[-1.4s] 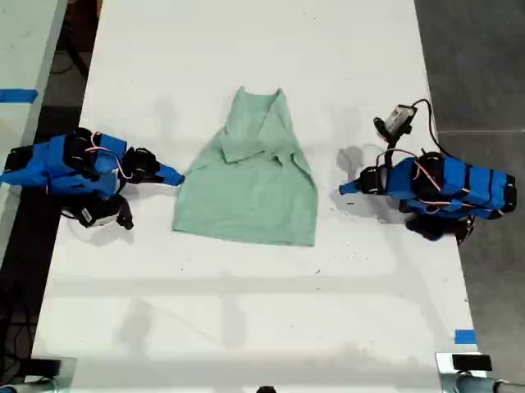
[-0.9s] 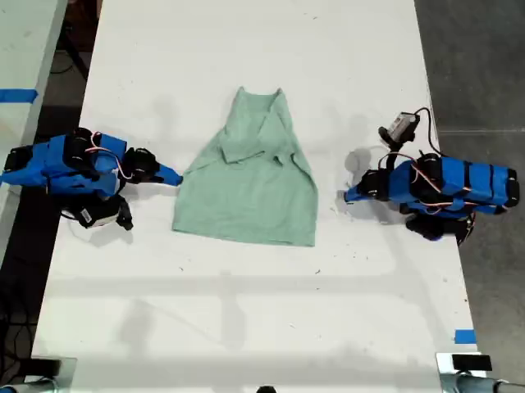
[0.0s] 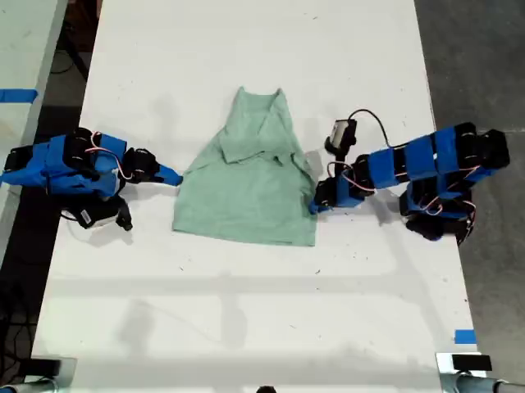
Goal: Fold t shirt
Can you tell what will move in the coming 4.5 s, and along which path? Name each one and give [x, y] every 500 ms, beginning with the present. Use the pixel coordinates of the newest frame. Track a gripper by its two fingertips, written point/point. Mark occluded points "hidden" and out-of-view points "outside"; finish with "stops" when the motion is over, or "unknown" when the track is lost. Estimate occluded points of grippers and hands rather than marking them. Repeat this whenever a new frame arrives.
mint green t-shirt: [250, 179] [260, 182] stops
robot's right gripper: [315, 206]/[319, 206] [325, 200]/[327, 201] [274, 197]/[276, 197] [328, 202]/[342, 204] [337, 205]/[346, 207] [335, 200]/[337, 200] [278, 204]/[284, 203] [330, 193]/[332, 194] [347, 203]/[349, 203] [347, 201]/[349, 201]

